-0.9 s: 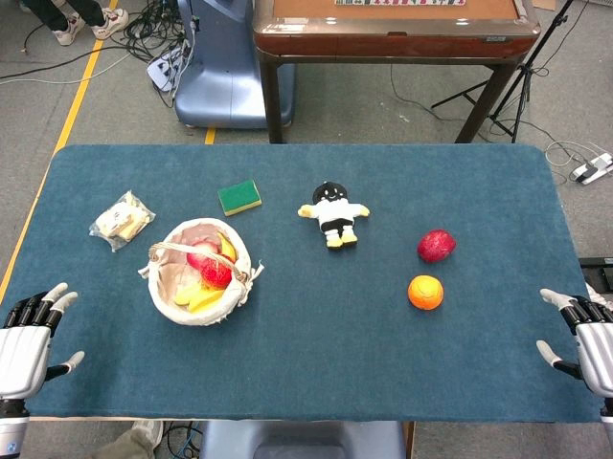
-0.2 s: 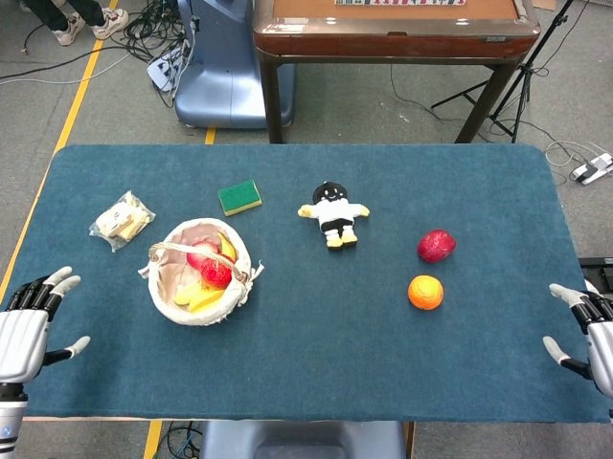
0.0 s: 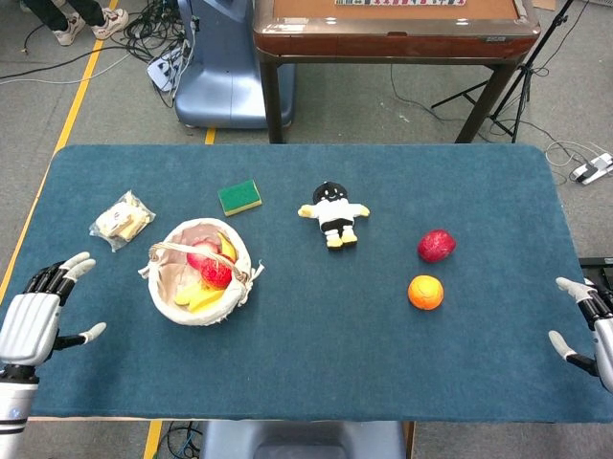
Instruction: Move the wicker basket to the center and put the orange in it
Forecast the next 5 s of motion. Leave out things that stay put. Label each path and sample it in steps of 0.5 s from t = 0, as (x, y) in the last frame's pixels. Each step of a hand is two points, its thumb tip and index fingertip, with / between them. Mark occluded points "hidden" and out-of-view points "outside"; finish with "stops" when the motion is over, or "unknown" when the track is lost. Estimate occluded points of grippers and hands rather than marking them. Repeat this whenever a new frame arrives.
wicker basket with fruit: (200, 272) (200, 272) (200, 272) (200, 272) (202, 269) (225, 262) (260, 270) (285, 273) (288, 275) (283, 276) (283, 276)
left robot hand: (104, 325)/(94, 262) (153, 291)/(148, 225) (185, 270)/(185, 209) (194, 252)/(192, 224) (198, 247)/(195, 221) (229, 239)/(226, 212) (264, 249)/(261, 221) (292, 258)/(289, 231) (299, 262)/(297, 214) (274, 269)/(271, 199) (227, 274)/(222, 204)
right robot hand: (551, 333)/(557, 280) (552, 333)/(558, 279) (557, 334)/(565, 280) (551, 335)/(555, 282) (534, 336)/(534, 284) (535, 337)/(534, 286) (540, 341)/(540, 289) (548, 345)/(549, 292) (551, 345)/(553, 292) (547, 342)/(548, 290) (541, 339)/(539, 288)

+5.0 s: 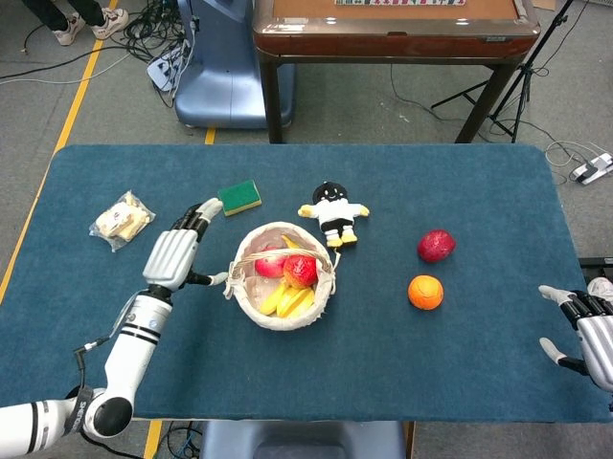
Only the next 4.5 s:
orange: (425, 292) (425, 292) (425, 292) (425, 292) (408, 290) (375, 292) (329, 306) (308, 302) (264, 294) (262, 285)
left robot hand: (227, 274)/(222, 204) (156, 273)/(135, 201) (111, 279)/(83, 208) (93, 285)/(65, 216) (86, 293)/(62, 224) (82, 298)/(61, 229) (86, 296)/(64, 227) (81, 296)/(57, 226) (81, 296)/(57, 226) (72, 296)/(47, 227)
right robot hand: (541, 339)/(539, 288) (520, 332)/(510, 282) (478, 323)/(454, 270) (443, 314)/(418, 265) (418, 308)/(395, 269) (385, 308)/(363, 275) (343, 322)/(316, 288) (322, 319)/(291, 288) (326, 317)/(291, 278) (417, 294)/(392, 255)

